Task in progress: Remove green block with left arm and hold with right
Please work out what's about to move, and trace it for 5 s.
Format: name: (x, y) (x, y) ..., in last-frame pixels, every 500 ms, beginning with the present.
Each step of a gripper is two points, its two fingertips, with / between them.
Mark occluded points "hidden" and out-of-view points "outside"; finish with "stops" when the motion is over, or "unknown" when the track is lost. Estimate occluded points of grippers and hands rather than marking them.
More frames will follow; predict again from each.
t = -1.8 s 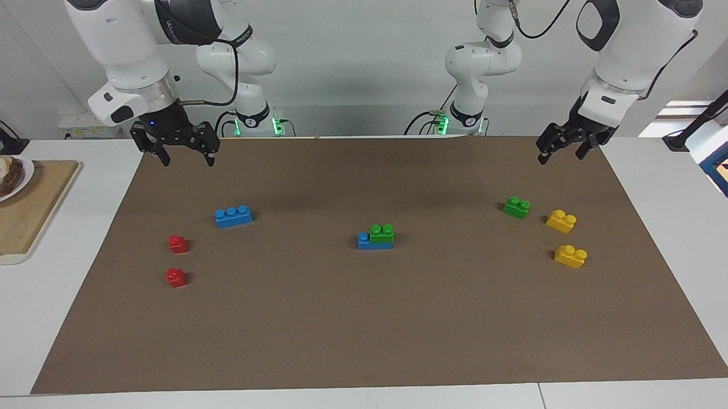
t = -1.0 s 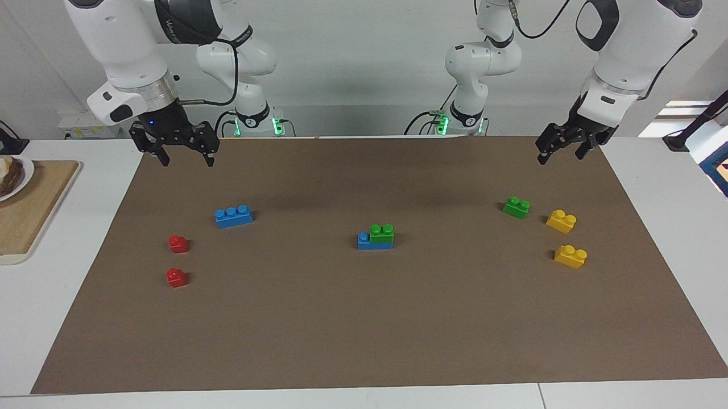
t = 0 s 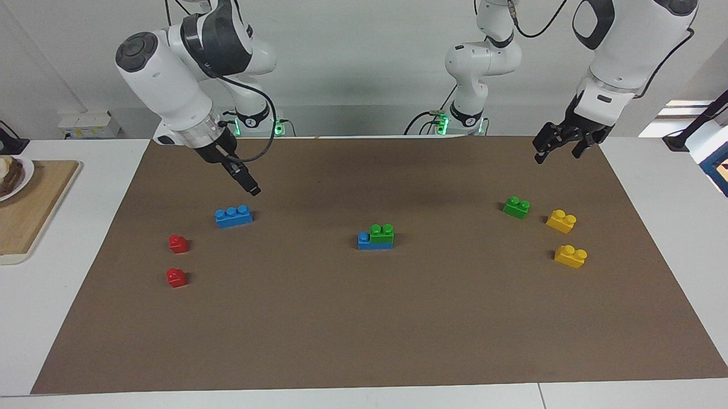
robot's left gripper: (541, 161)/(576, 155) (503, 172)/(530, 159) (440, 175)/(449, 152) (409, 192)/(408, 168) (395, 216)/(390, 190) (393, 229)/(386, 204) (391, 239)/(383, 214) (390, 241)/(382, 216) (390, 244)/(382, 219) (388, 242)/(384, 229) (388, 239)/(385, 229)
robot's right gripper: (239, 173)/(255, 192) (283, 191)/(287, 217) (313, 210)/(316, 236) (342, 213)/(344, 239) (356, 220)/(358, 244) (360, 224)/(362, 248) (361, 227)/(363, 251) (364, 233)/(365, 246) (363, 238)/(364, 248) stops

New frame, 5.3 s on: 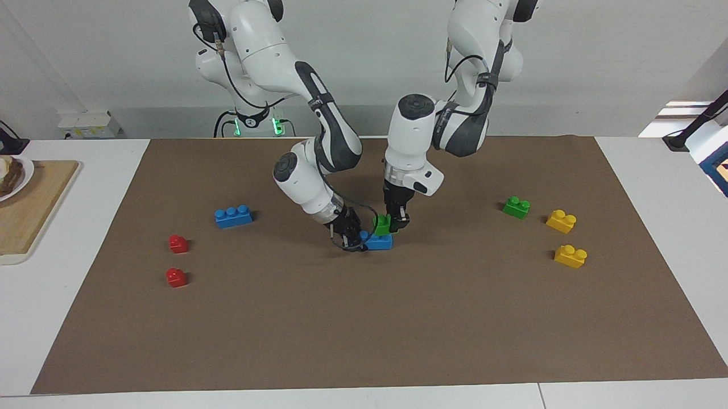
green block: (384, 225) (424, 213) (481, 221) (510, 228) (520, 240) (520, 243) stops
long blue block: (375, 241) (375, 240) (340, 249) (263, 257) (226, 253) (230, 254) (232, 257) stops
robot's left gripper: (396, 231)/(392, 222) (433, 221)/(430, 211) (494, 232)/(493, 222) (518, 238)/(521, 229) (527, 250)/(530, 241) (527, 254)/(531, 246) (527, 256)/(536, 242) (533, 257)/(549, 239) (544, 229)/(572, 218) (546, 187)/(579, 181) (544, 164)/(581, 160)
robot's right gripper: (365, 240)/(365, 250) (365, 240)/(365, 250) (335, 247)/(336, 258) (253, 259)/(252, 270) (221, 254)/(220, 264) (222, 256)/(221, 266) (227, 258)/(226, 268) (226, 251)/(224, 274) (213, 247)/(213, 274) (193, 225)/(205, 249) (178, 169)/(213, 176)

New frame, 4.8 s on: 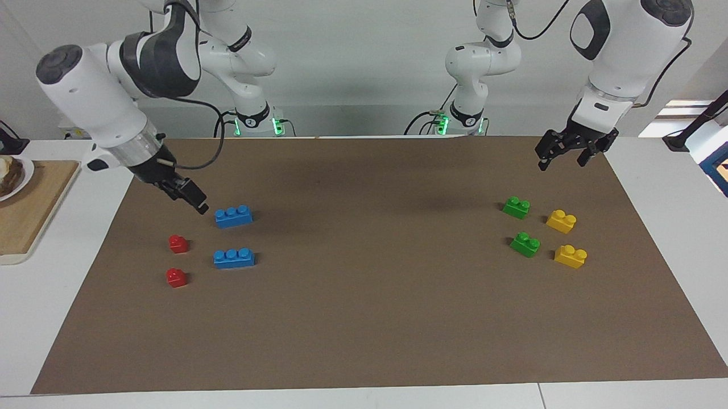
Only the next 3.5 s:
robot's right gripper: (178, 197)/(204, 209) (194, 145)/(233, 149) (166, 163)/(206, 168) (163, 165)/(203, 170) (154, 166)/(194, 170) stops

